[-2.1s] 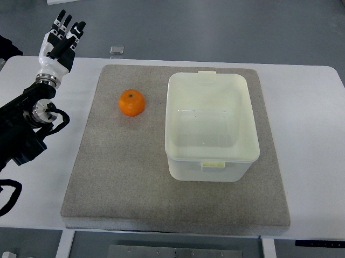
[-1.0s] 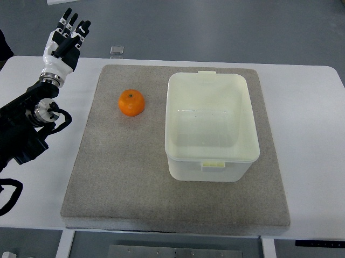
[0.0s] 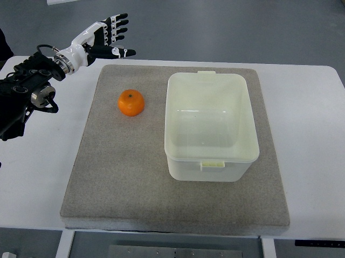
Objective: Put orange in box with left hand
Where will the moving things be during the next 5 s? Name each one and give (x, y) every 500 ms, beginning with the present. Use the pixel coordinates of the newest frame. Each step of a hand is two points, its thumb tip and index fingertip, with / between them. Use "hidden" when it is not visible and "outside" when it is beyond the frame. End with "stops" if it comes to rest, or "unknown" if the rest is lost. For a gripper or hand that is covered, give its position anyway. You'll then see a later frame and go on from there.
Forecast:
orange: (132, 103) (132, 103) (132, 103) (132, 103) (132, 103) (132, 103) (132, 103) (132, 103) (131, 103) (127, 105) (127, 97)
left robot hand: (135, 53)/(127, 15) (124, 73)/(132, 39) (113, 93)/(137, 63) (105, 110)/(141, 83) (107, 114)/(142, 88) (114, 123)/(148, 97) (117, 121)/(149, 96) (119, 121)/(151, 96) (122, 119)/(148, 101) (125, 121)/(142, 107) (125, 113)/(143, 99)

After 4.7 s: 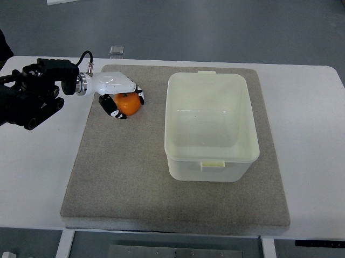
orange: (127, 102) (126, 93) (133, 67) (154, 49) (170, 70) (187, 90) (203, 111) (203, 115) (204, 117) (216, 121) (225, 112)
left robot hand: (126, 118)/(143, 104) (125, 109)/(142, 95) (133, 84)/(150, 68) (153, 68)/(172, 51) (167, 88)/(189, 73) (181, 108)/(206, 96) (195, 128)/(222, 119) (195, 133)/(222, 124) (195, 135)/(224, 126) (190, 135)/(241, 117) (181, 86)/(226, 52)

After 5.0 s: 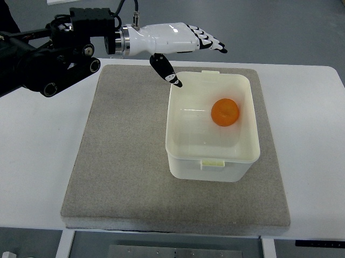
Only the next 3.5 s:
left robot hand: (181, 86)/(226, 52) (152, 53)/(164, 7) (144, 48)/(146, 0) (136, 44)/(129, 0) (125, 32)/(107, 0) (110, 22)/(90, 0) (98, 23)/(80, 5) (94, 12)/(73, 0)

